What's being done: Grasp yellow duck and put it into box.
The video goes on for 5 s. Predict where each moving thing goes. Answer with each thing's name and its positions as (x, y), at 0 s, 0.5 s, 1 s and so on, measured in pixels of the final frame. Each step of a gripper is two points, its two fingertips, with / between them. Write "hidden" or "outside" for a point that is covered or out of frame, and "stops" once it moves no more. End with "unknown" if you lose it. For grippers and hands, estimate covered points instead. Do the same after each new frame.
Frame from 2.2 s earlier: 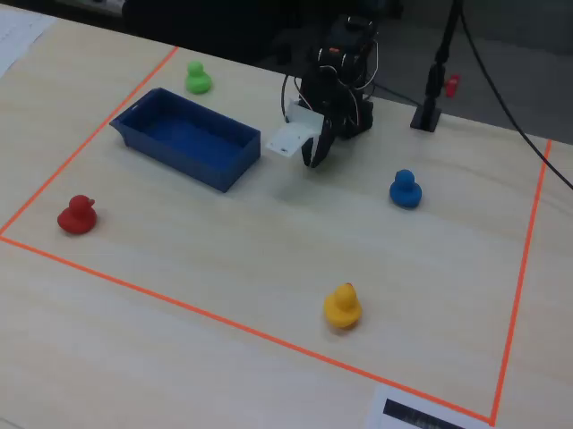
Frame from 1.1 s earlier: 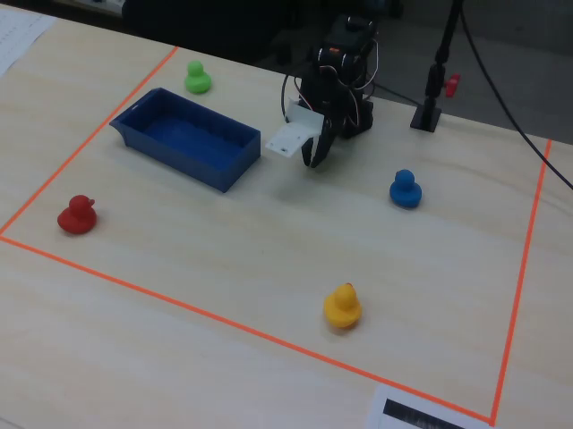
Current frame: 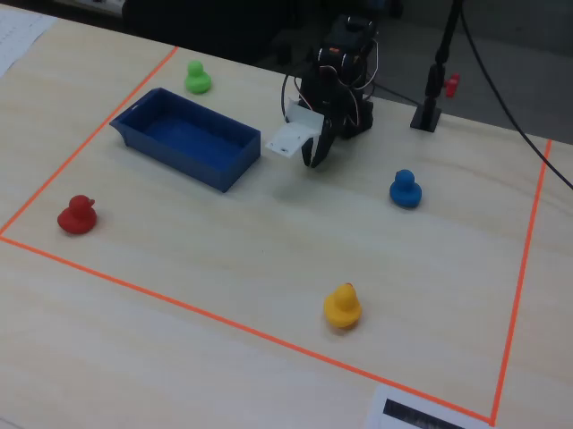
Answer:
gripper: (310, 168)/(310, 168) (309, 166)/(309, 166) (342, 177)/(376, 183) (356, 218)/(390, 221) (336, 249)/(378, 250) (341, 257)/(383, 256) (342, 273)/(385, 271) (341, 287)/(382, 286) (342, 297)/(383, 296) (324, 297)/(363, 298) (331, 303)/(370, 304)

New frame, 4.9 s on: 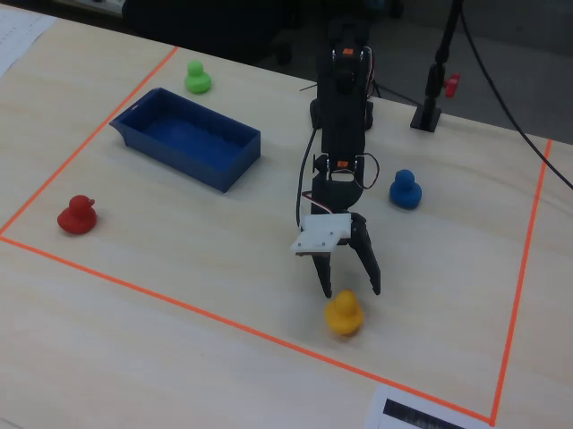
yellow rubber duck: (344, 314) (344, 314) (344, 314) (333, 306) (219, 203) (156, 123) (157, 91) (176, 107) (186, 125) (188, 138) (188, 138)
gripper: (331, 301)/(371, 302) (330, 307)/(369, 308) (335, 312)/(370, 313) (336, 312)/(341, 312) (206, 199)/(209, 200) (137, 89)/(138, 91) (158, 84)/(159, 86) (176, 102)/(177, 104) (181, 108)/(184, 119) (158, 94)/(161, 101) (245, 121)/(253, 124)

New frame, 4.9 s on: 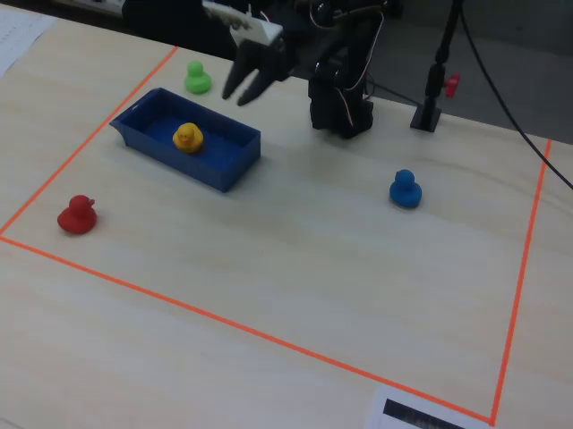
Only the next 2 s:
gripper: (215, 95)/(223, 99) (293, 175)/(300, 178) (315, 174)/(320, 175) (315, 170)/(317, 171) (315, 170)/(317, 171)

